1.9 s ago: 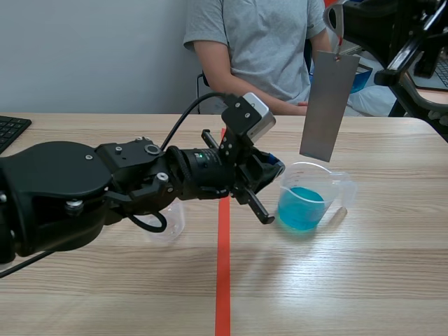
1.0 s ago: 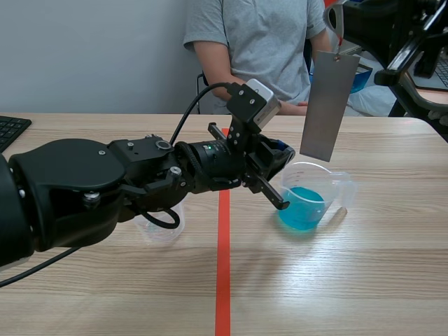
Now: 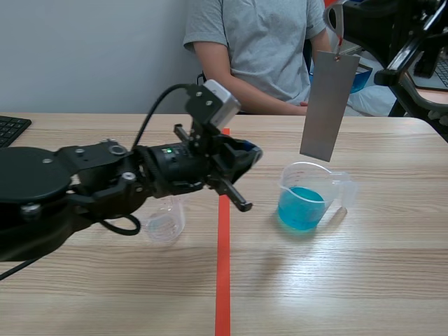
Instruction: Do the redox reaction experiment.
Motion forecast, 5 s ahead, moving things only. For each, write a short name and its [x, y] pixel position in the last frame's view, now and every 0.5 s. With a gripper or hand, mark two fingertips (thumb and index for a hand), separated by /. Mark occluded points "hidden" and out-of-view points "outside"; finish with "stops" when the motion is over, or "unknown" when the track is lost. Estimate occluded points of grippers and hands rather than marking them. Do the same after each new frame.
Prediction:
metal plate with red tag: [329, 104] [329, 104] [329, 104] [327, 95] [308, 78] [234, 85] [154, 107] [118, 130] [134, 149] [148, 174] [158, 176]
robot's left gripper: [255, 151]/[255, 151] [101, 168]/[101, 168] outside outside outside outside outside outside outside outside outside
robot's right gripper: [332, 9]/[333, 8] [332, 9]/[333, 8] [332, 9]/[333, 8] [332, 9]/[333, 8] outside outside outside [67, 37]/[68, 36] [86, 69]/[88, 67] [113, 110]/[114, 109] [129, 120]/[130, 119]

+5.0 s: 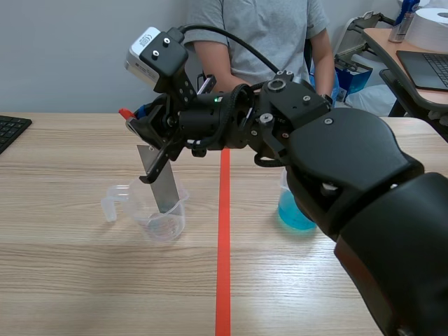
metal plate with red tag: [158, 176] [144, 190] [129, 203] [122, 208] stops
hand on the left: outside [314, 104]/[322, 114] [314, 104]/[322, 114] outside outside [314, 104]/[322, 114] [314, 104]/[322, 114] [314, 104]/[322, 114] [314, 104]/[321, 114] [245, 88]/[251, 98] [107, 90]/[98, 98]
hand on the right: outside [300, 104]/[311, 116] [300, 104]/[311, 116] outside outside [300, 104]/[311, 116] [300, 104]/[311, 116] [300, 104]/[311, 116] [299, 103]/[311, 116] [300, 107]/[309, 117] [304, 114]/[309, 118]
robot's left gripper: outside outside outside outside outside outside outside/[27, 197] outside/[48, 186] stops
robot's right gripper: [129, 120]/[130, 119] [118, 139]/[129, 122] [59, 212]/[99, 149] [56, 222]/[103, 154] [152, 208]/[199, 143] [286, 206]/[335, 151] [297, 249]/[352, 180] [299, 241]/[355, 175] [300, 244]/[355, 177] stops

